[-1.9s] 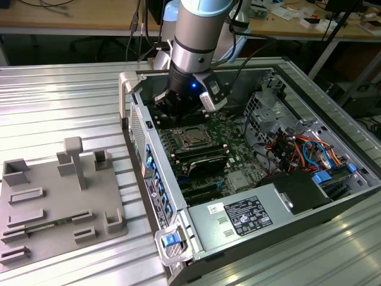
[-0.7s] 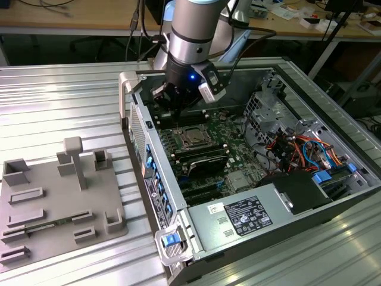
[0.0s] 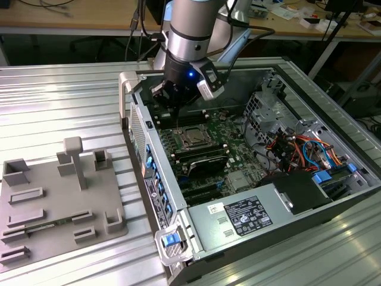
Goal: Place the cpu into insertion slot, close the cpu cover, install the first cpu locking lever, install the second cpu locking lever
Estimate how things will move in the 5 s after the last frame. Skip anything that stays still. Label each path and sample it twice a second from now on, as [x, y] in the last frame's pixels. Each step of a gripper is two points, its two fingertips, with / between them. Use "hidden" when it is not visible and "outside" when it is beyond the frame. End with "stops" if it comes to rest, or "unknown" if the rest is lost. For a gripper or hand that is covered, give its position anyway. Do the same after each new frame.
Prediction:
metal cpu locking lever: [177, 120] [177, 120] [178, 120] [180, 120] [185, 120] [188, 121] stops
gripper: [175, 115]/[175, 115] [175, 113]/[175, 113] [176, 112]/[176, 112] [181, 111]/[181, 111] [185, 111]/[185, 111] [188, 111]/[188, 111] [190, 111]/[190, 111] stops

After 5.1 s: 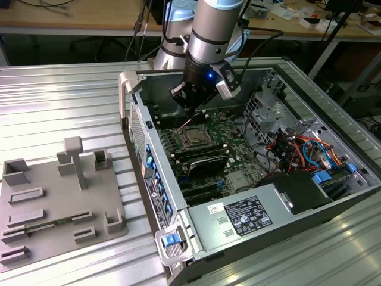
gripper: [191, 113]/[191, 113] [193, 113]/[192, 113] [194, 113]/[193, 113] [193, 113]/[193, 113] [194, 114]/[193, 114] [194, 115]/[194, 115] [196, 117]/[196, 117] stops

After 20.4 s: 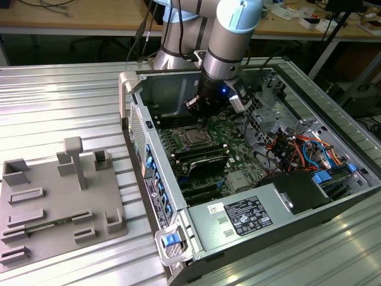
gripper: [204, 122]/[203, 122] [205, 125]/[205, 125] [208, 126]/[208, 126] [210, 127]/[209, 128] [211, 126]/[210, 126] [212, 127]/[212, 127] [214, 129]/[214, 129] [215, 131]/[215, 131] [213, 137]/[213, 137] [211, 137]/[211, 137] [207, 139]/[207, 139]

